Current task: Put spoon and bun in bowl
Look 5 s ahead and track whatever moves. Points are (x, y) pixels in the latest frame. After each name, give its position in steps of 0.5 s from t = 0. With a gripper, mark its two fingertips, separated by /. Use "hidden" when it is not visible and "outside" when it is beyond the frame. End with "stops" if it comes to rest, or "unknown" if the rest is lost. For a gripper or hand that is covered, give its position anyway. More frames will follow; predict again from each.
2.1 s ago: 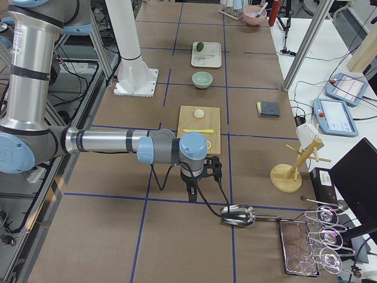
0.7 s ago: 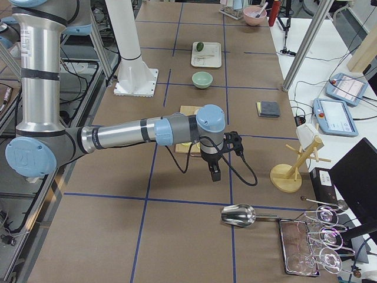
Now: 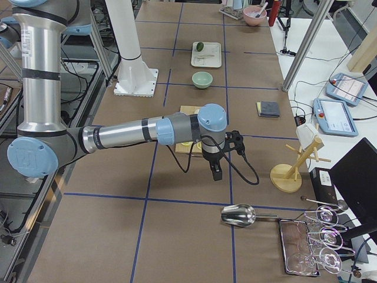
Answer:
white spoon: (204, 57) (204, 57) (204, 57) (204, 57) (204, 57) (204, 56) (204, 56) (204, 60) (204, 66) (204, 71) (205, 74)
right gripper (far arm): outside outside (217, 35)/(218, 33) (214, 48)/(214, 46) (211, 56)/(212, 55) (211, 57)/(211, 55) (211, 56)/(211, 55) (212, 60)/(212, 59) (212, 64)/(213, 63) (213, 69)/(213, 68) (212, 71)/(212, 70)

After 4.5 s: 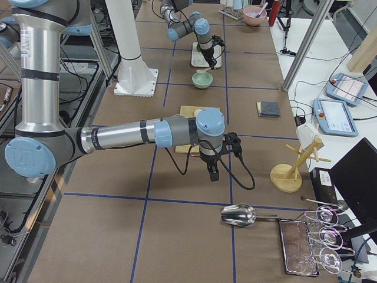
left gripper (near arm): (214, 181)/(214, 178) (214, 181)/(214, 178) (214, 181)/(214, 178) (215, 181)/(215, 178) (216, 180)/(216, 177) (217, 175)/(217, 172) (217, 162)/(217, 160) (213, 141)/(214, 139) (209, 122)/(211, 120) (205, 119)/(207, 117) (202, 115)/(204, 113)
right gripper (far arm): (213, 69)/(213, 68) (212, 71)/(212, 70) (210, 74)/(211, 72) (212, 65)/(213, 63) (216, 44)/(217, 42) (219, 34)/(219, 32) outside outside outside outside outside

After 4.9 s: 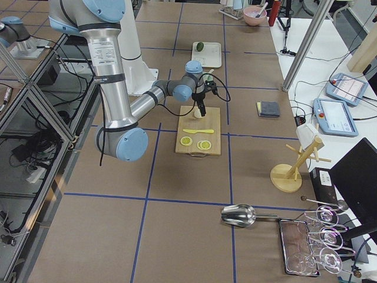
round white bun: (199, 113) (200, 110) (201, 107) (202, 101) (204, 81) (203, 72) (200, 77) (199, 80) stops
left gripper (near arm): (202, 116)/(204, 114) (202, 111)/(204, 110) (201, 107)/(204, 106) (201, 100)/(204, 99) (202, 80)/(205, 79) (202, 71)/(205, 70) (200, 74)/(203, 74) (206, 83)/(209, 82) (219, 94)/(222, 92) (232, 106)/(234, 103) (215, 144)/(217, 141)

